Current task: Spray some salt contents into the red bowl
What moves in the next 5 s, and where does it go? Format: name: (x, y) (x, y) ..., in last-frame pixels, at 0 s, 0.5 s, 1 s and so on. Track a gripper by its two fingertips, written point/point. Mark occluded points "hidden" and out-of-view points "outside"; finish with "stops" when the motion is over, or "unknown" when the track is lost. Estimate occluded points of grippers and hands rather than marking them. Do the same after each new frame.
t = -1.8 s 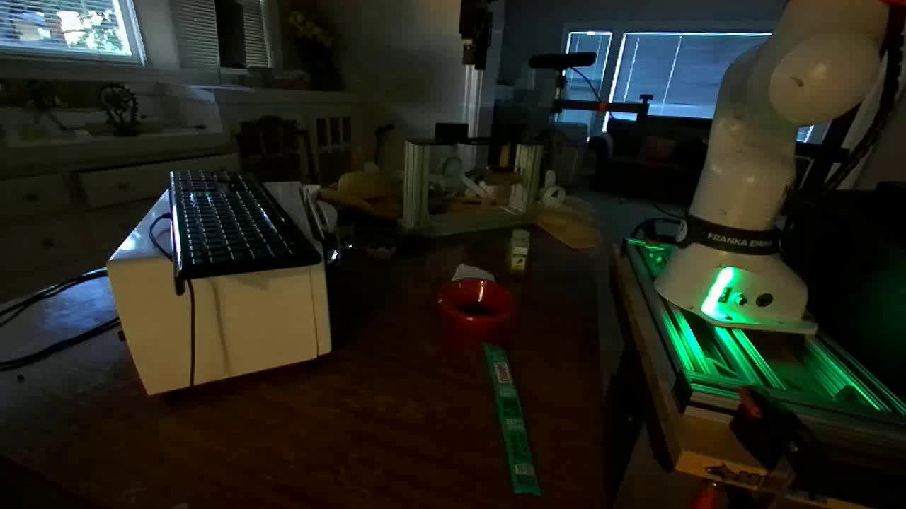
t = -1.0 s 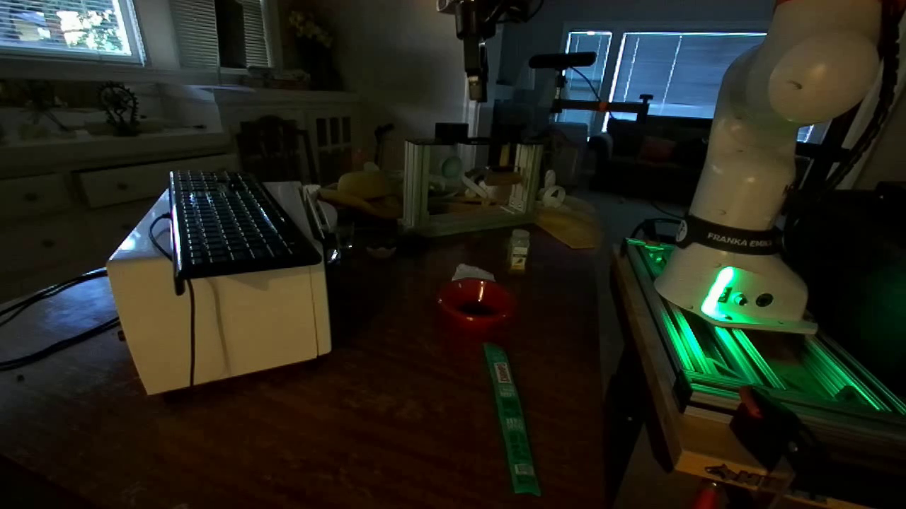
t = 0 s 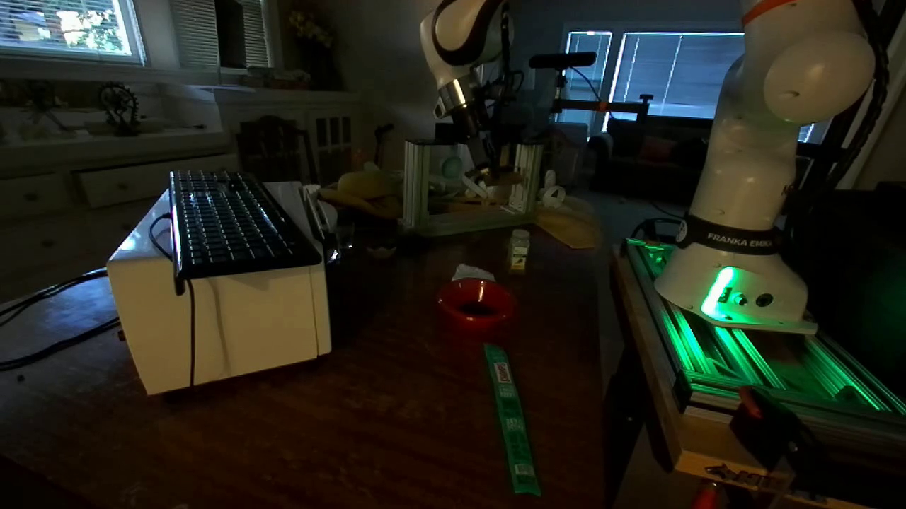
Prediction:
gripper: (497, 179)/(492, 186) (503, 206)/(500, 215) (504, 209)/(501, 218) (499, 221)/(499, 231) (504, 227)/(505, 237) (508, 229)/(509, 238) (508, 229)/(510, 239) (505, 231)/(509, 242) (506, 235)/(512, 245) (510, 235)/(517, 246) (513, 237)/(520, 248)

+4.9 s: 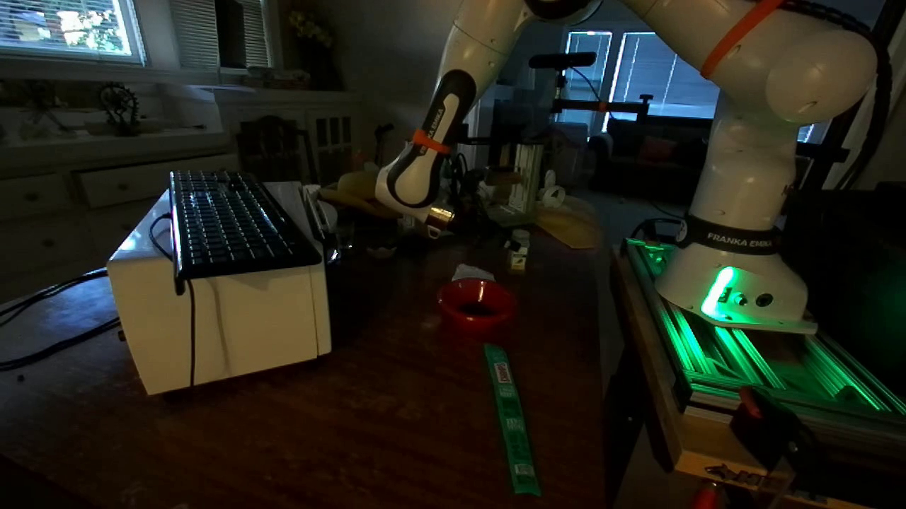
salt shaker: (520, 250) (520, 250) (520, 250) (520, 250) (517, 248) (506, 238) (489, 234) (467, 228) (443, 222) (450, 217) (454, 213)
gripper: (512, 236)/(518, 247) (516, 239)/(522, 250) (513, 242)/(520, 254) (515, 247)/(519, 254) (515, 247)/(518, 254) (504, 236)/(506, 242) (495, 226)/(492, 231) (471, 222)/(464, 228) (450, 218)/(439, 225) (457, 213)/(446, 220) (459, 210)/(448, 217)

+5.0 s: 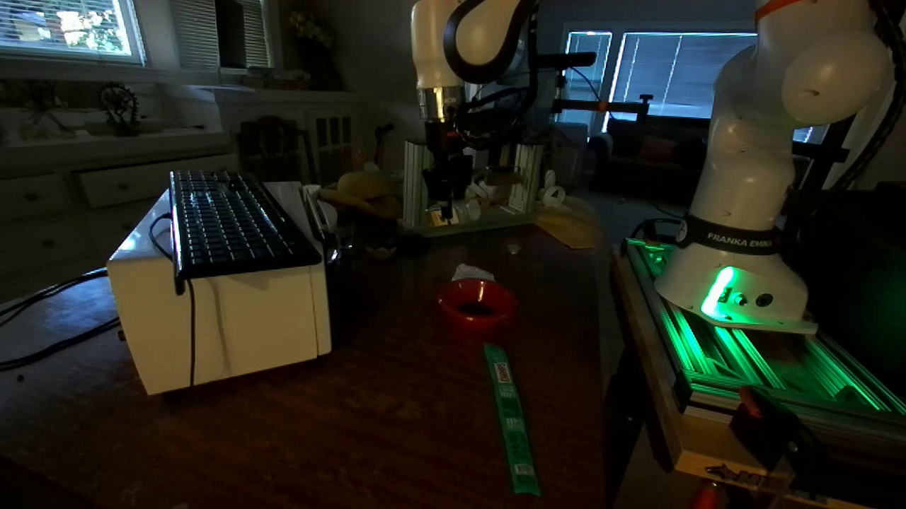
salt shaker: (454, 213) (456, 213) (457, 212) (456, 212) (451, 211) (447, 212) (449, 218) (451, 225) (451, 229) (444, 229) (430, 227)
gripper: (459, 210)/(448, 217) (447, 212)/(436, 221) (458, 210)/(447, 220) (461, 204)/(451, 214) (453, 202)/(443, 213) (450, 202)/(439, 214) (451, 209)/(441, 221) (457, 222)/(448, 235) (458, 227)/(449, 239) (446, 223)/(438, 237) (427, 213)/(418, 227)

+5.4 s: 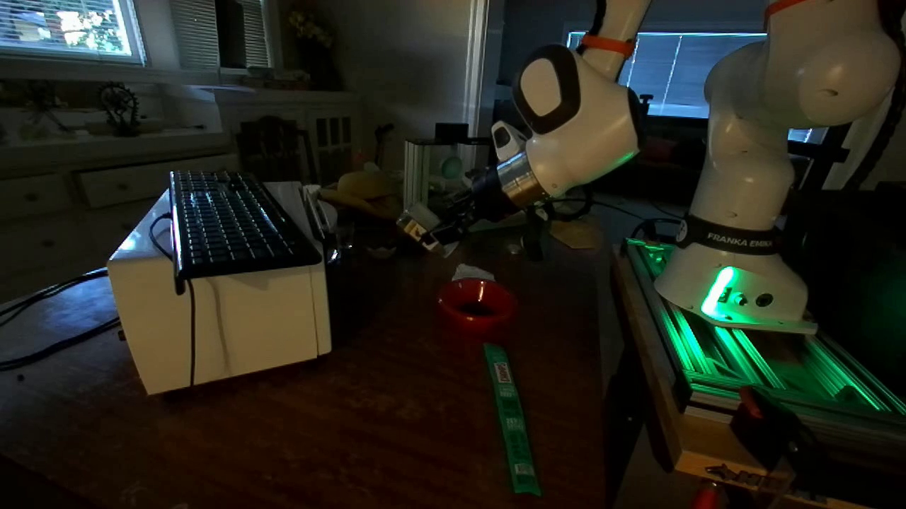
salt shaker: (428, 230) (436, 242) (439, 246) (458, 258) (461, 259) (453, 253) (450, 252) (439, 248) (439, 251) (445, 255) (451, 258)
gripper: (432, 226)/(423, 240) (443, 239)/(435, 254) (446, 243)/(437, 258) (461, 250)/(454, 266) (461, 249)/(454, 266) (455, 245)/(449, 263) (454, 245)/(448, 262) (443, 240)/(434, 258) (442, 244)/(431, 262) (447, 246)/(435, 264) (461, 257)/(449, 276)

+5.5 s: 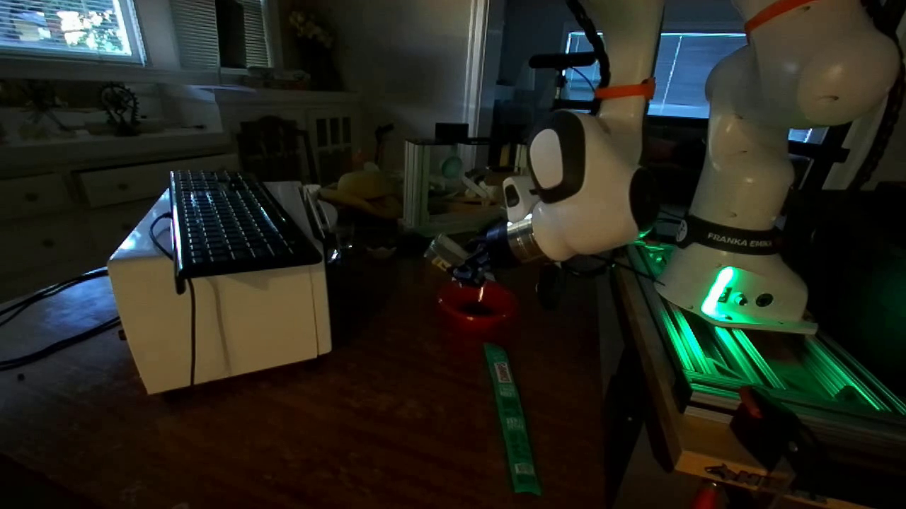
salt shaker: (457, 262) (456, 248) (455, 234) (453, 230) (452, 241) (455, 255) (463, 266) (464, 273) (456, 262) (457, 227) (483, 194)
gripper: (458, 254)/(449, 273) (455, 240)/(448, 258) (457, 230)/(453, 247) (454, 221)/(453, 235) (453, 246)/(452, 258) (453, 246)/(452, 258) (460, 257)/(458, 269) (467, 270)/(464, 280) (460, 265)/(454, 273) (463, 228)/(453, 230) (490, 197)/(479, 196)

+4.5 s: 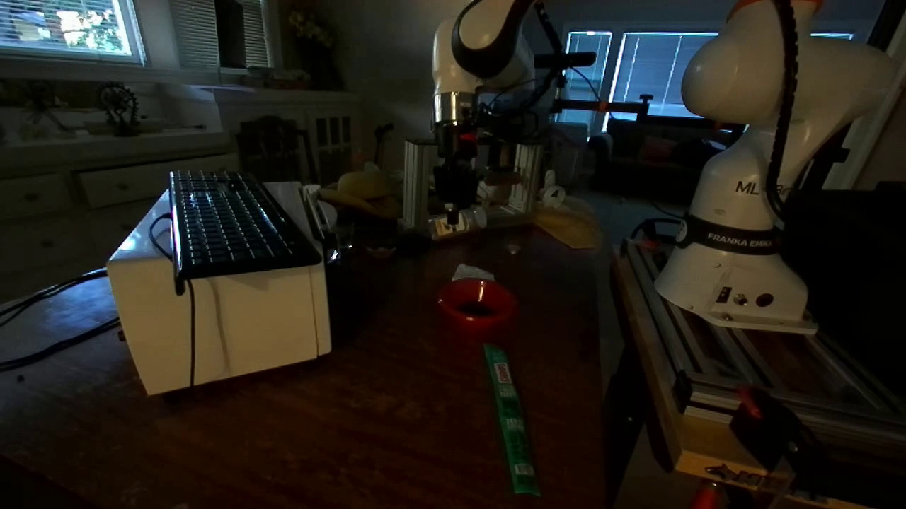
salt shaker: (457, 223) (484, 194) (504, 199) (520, 212) (530, 223) (530, 227) (524, 230) (518, 239) (512, 247) (506, 245) (501, 245)
gripper: (464, 226)/(454, 227) (492, 196)/(481, 195) (512, 202)/(501, 202) (527, 209)/(520, 210) (534, 217)/(533, 221) (533, 220)/(534, 224) (524, 222)/(526, 226) (517, 237)/(520, 242) (511, 243)/(514, 249) (502, 240)/(507, 249) (493, 235)/(498, 245)

